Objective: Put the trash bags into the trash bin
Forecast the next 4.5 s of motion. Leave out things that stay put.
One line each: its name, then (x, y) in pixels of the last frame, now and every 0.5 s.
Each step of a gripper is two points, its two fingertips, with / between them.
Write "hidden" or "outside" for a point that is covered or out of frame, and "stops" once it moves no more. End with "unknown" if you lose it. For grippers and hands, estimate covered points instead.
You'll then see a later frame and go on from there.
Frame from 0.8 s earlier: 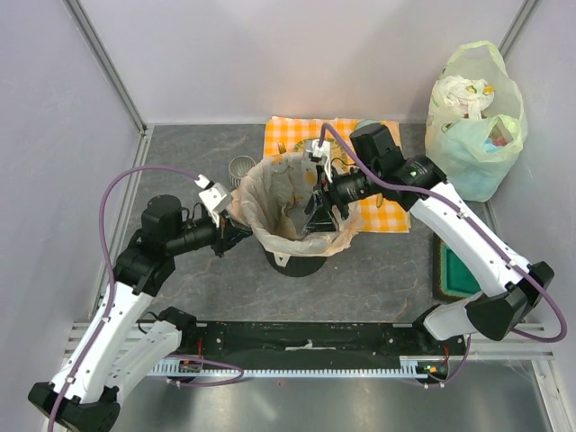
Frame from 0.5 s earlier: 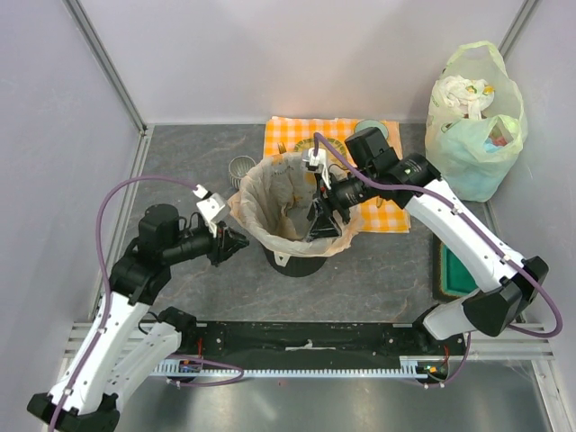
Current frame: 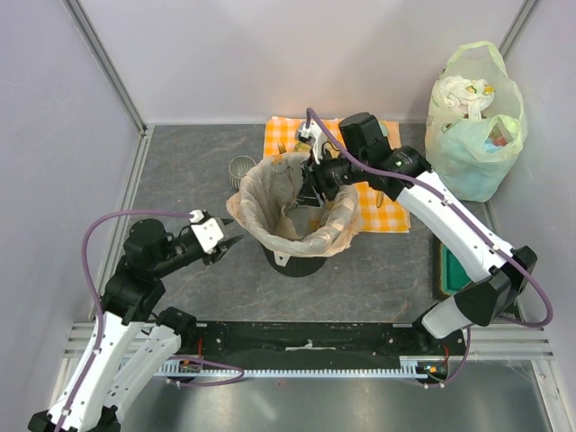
robot's left gripper: (234, 219)/(243, 233) (241, 214)/(247, 226) (248, 219)/(248, 219) (248, 220)/(248, 220) (249, 220)/(249, 220) (249, 222)/(249, 222) (249, 224)/(249, 224) (249, 226)/(249, 226) (241, 223)/(249, 243) (216, 200)/(236, 221)
robot's right gripper: (293, 204)/(299, 195) (294, 223)/(300, 206) (309, 252)/(314, 230) (305, 259)/(311, 234) (305, 262)/(310, 237) (304, 268)/(308, 245) (299, 261)/(303, 237) (288, 245)/(294, 219) (282, 217)/(291, 187) (333, 144)/(360, 122)

